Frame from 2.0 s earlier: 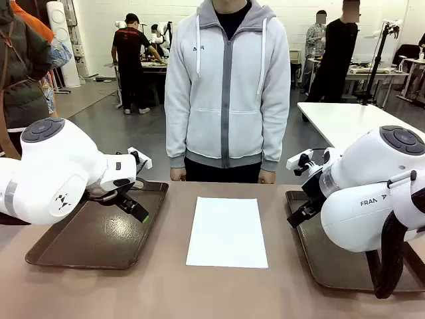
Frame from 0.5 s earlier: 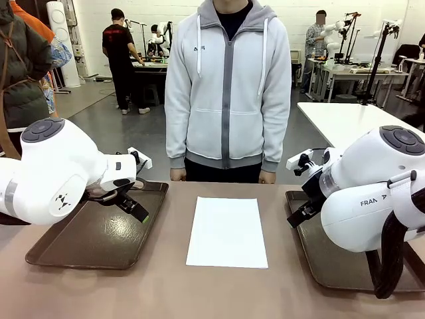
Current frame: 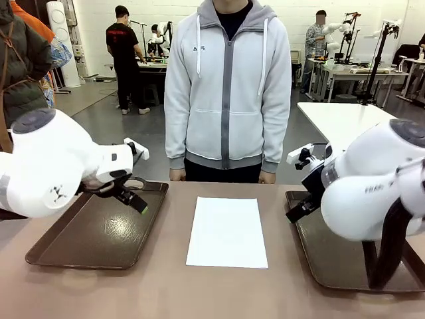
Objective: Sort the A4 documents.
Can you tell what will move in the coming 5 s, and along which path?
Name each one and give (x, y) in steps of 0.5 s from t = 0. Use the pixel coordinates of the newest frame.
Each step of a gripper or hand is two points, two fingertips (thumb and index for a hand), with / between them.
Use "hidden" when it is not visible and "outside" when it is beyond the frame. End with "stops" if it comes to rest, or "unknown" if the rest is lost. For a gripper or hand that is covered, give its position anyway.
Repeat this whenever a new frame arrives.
white A4 sheet: (227, 232) (227, 232) (227, 232) (227, 232) (227, 232) (227, 232) (227, 232) (227, 232) (227, 232) (227, 231) (228, 219)
hand on the left: (183, 180)/(179, 184) (183, 180)/(179, 184) (184, 180)/(180, 184) (184, 181)/(180, 185) (185, 180)/(181, 184) (187, 180)/(183, 184) (187, 180)/(183, 184) (203, 175)/(203, 179) (199, 198)/(191, 201) (197, 200)/(192, 199) (193, 192)/(189, 192)
hand on the right: (260, 182)/(264, 186) (260, 182)/(264, 186) (261, 182)/(265, 186) (261, 183)/(265, 187) (262, 182)/(266, 186) (263, 181)/(267, 183) (262, 181)/(266, 183) (257, 172)/(258, 176) (252, 194)/(260, 204) (250, 197)/(256, 204) (249, 192)/(254, 199)
robot's left gripper: (144, 210)/(123, 196) (118, 181)/(98, 173) (78, 167)/(61, 160) (66, 151)/(52, 146) (72, 152)/(58, 147) stops
robot's right gripper: (311, 204)/(289, 218) (357, 169)/(337, 176) (390, 149)/(369, 153) (389, 151)/(369, 154) stops

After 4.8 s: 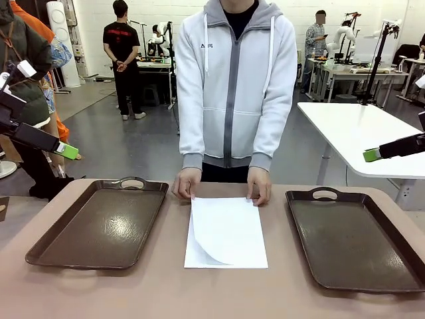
white A4 sheet: (227, 230) (228, 202) (219, 181) (215, 169) (212, 167) (207, 167) (201, 168) (205, 167) (208, 166) stops
hand on the left: (193, 199)/(189, 197) (192, 181)/(189, 185) (192, 164)/(187, 168) (192, 157)/(185, 161) (189, 158)/(183, 160) (186, 157)/(180, 160) (185, 156)/(178, 159) (188, 154)/(182, 157) (192, 152)/(185, 155) (196, 150)/(189, 153) (195, 149)/(188, 152)
hand on the right: (248, 198)/(254, 204) (250, 184)/(254, 191) (243, 167)/(249, 171) (237, 158)/(245, 161) (238, 154)/(242, 158) (268, 159)/(280, 165) (315, 169)/(343, 178) (317, 170)/(344, 179) (319, 171)/(346, 181) stops
robot's right gripper: (387, 153)/(367, 156) (387, 153)/(367, 156) (387, 153)/(367, 156) (387, 153)/(367, 156) (387, 153)/(367, 156) (387, 153)/(367, 156) (387, 153)/(367, 156) (387, 153)/(367, 156) (365, 172)/(345, 170) (317, 178)/(299, 164) (285, 183)/(274, 161)

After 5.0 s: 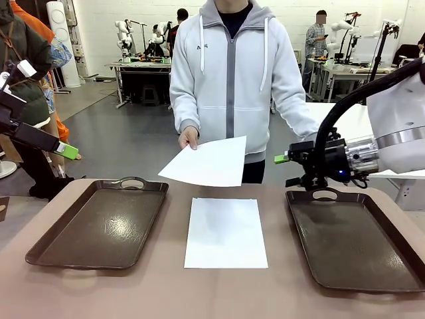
white A4 sheet: (209, 163) (213, 164) (214, 165) (214, 165) (214, 165) (215, 166) (215, 166) (218, 169) (226, 178) (232, 184) (231, 184)
hand on the left: (195, 149)/(188, 152) (198, 150)/(191, 152) (199, 150)/(191, 153) (198, 151)/(191, 153) (198, 151)/(191, 154) (198, 152)/(191, 154) (198, 152)/(190, 155) (197, 156)/(190, 160) (198, 167)/(192, 171) (197, 176)/(192, 181) (192, 177)/(187, 182)
hand on the right: (321, 171)/(347, 183) (322, 172)/(349, 185) (323, 173)/(350, 186) (322, 174)/(349, 187) (322, 174)/(349, 188) (321, 175)/(348, 188) (321, 175)/(346, 190) (319, 175)/(342, 191) stops
robot's right gripper: (285, 183)/(274, 161) (264, 183)/(256, 158) (253, 177)/(248, 150) (242, 177)/(238, 150) (238, 174)/(234, 152) (236, 169)/(234, 160) (235, 165)/(234, 164) stops

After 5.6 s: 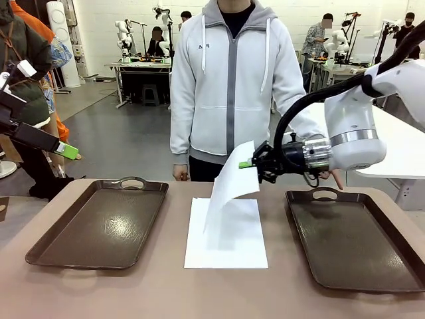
white A4 sheet: (230, 184) (299, 194) (327, 203) (335, 212) (343, 221) (351, 231) (351, 233) (351, 235) (350, 236) stops
hand on the right: (320, 174)/(342, 189) (321, 173)/(342, 188) (321, 173)/(344, 187) (322, 173)/(345, 187) (322, 173)/(345, 187) (322, 173)/(346, 187) (322, 173)/(345, 186) (321, 173)/(345, 185) (320, 171)/(340, 181) (308, 167)/(314, 170) (281, 173)/(285, 177)
robot's right gripper: (243, 167)/(243, 166) (309, 175)/(309, 175) (332, 181)/(332, 180) (357, 199)/(357, 198) (365, 216)/(365, 216) (366, 218)/(365, 218) (364, 225)/(364, 225) (365, 227)/(361, 221) (379, 231)/(366, 217) (396, 232)/(378, 214) (397, 231)/(378, 213)

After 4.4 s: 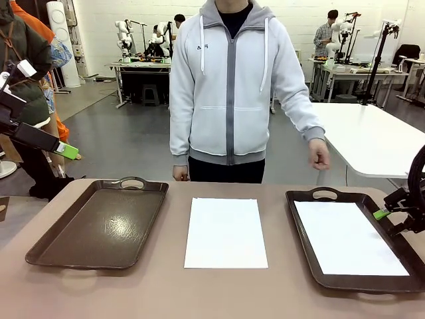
hand on the left: (185, 180)/(181, 183) (186, 180)/(182, 183) (186, 180)/(182, 183) (186, 180)/(182, 183) (186, 179)/(182, 183) (186, 179)/(182, 183) (186, 179)/(182, 183) (185, 179)/(181, 183) (185, 179)/(181, 183) (185, 179)/(181, 183) (182, 171)/(180, 175)
hand on the right: (313, 165)/(320, 168) (286, 172)/(291, 175) (264, 177)/(267, 181) (264, 177)/(266, 182) (264, 177)/(266, 183) (264, 178)/(266, 183) (264, 178)/(266, 183) (264, 178)/(266, 183) (264, 178)/(266, 183) (262, 177)/(264, 181) (263, 169)/(266, 175)
robot's right gripper: (395, 232)/(377, 214) (397, 231)/(378, 213) (397, 231)/(378, 213) (397, 231)/(378, 213) (397, 231)/(378, 213) (397, 231)/(378, 213) (410, 203)/(398, 201) (400, 169)/(407, 188) (389, 167)/(393, 181) (385, 170)/(383, 177) (389, 170)/(385, 177)

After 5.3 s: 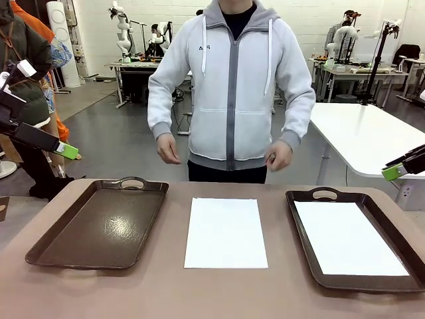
white A4 sheet: (226, 233) (226, 233) (222, 223) (222, 217) (222, 221) (215, 178) (220, 159) (213, 158) (207, 158) (207, 159) (214, 153)
hand on the left: (179, 159)/(179, 163) (199, 200)/(192, 201) (193, 184)/(190, 188) (193, 183)/(190, 189) (194, 185)/(188, 186) (187, 152)/(184, 157) (190, 147)/(185, 153) (186, 149)/(179, 154) (182, 152)/(175, 155) (183, 152)/(176, 155) (190, 147)/(183, 150)
hand on the right: (267, 162)/(272, 169) (254, 191)/(264, 206) (248, 186)/(255, 198) (244, 189)/(252, 195) (244, 189)/(252, 197) (236, 157)/(245, 175) (237, 154)/(246, 156) (264, 160)/(281, 167) (289, 166)/(313, 177) (306, 168)/(329, 179) (311, 165)/(333, 177)

